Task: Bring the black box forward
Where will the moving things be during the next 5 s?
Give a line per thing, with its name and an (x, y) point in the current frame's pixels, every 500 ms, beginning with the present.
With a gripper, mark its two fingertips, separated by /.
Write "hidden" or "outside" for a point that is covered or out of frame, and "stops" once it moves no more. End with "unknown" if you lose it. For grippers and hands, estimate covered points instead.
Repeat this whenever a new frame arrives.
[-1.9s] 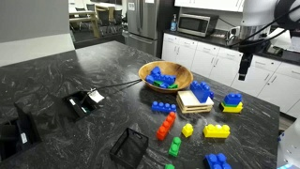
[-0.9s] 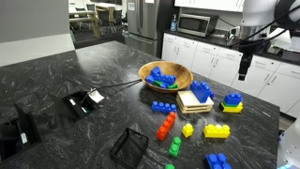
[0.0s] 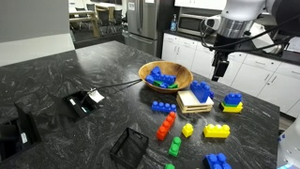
gripper: (213, 66)/(214, 79) (214, 66)/(214, 79) (186, 75)/(191, 92) (150, 84)/(155, 101) (148, 83)/(152, 101) (139, 101)/(141, 120) (136, 113)/(133, 134) (140, 121)/(136, 143) (140, 121)/(136, 142) (138, 126)/(132, 146) (137, 131)/(132, 145)

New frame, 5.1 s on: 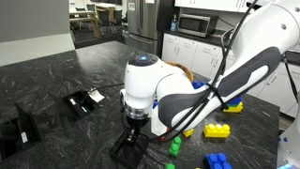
black mesh box: (129, 148) (129, 150) (133, 156) (139, 162) (161, 163) (187, 159) (211, 156) (229, 155) (241, 155) (255, 158) (265, 161)
gripper: (137, 132)/(132, 144) (135, 137)/(134, 140) (134, 144)/(133, 145) (132, 154)/(132, 155) (150, 153)/(151, 154) (175, 146)/(175, 147) (198, 142)/(199, 143) (215, 141)/(216, 142) (227, 142)/(227, 143) (241, 148)/(242, 149) (259, 155)/(259, 155)

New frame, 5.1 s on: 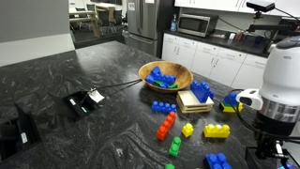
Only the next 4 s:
black mesh box: (266, 162) (258, 165) (253, 166) stops
gripper: (259, 155)/(259, 156) (251, 163)/(251, 163) (244, 166)/(245, 167) (244, 166)/(245, 167) (238, 159)/outside (231, 151)/outside (229, 150)/outside (228, 148)/outside (226, 140)/(237, 165)

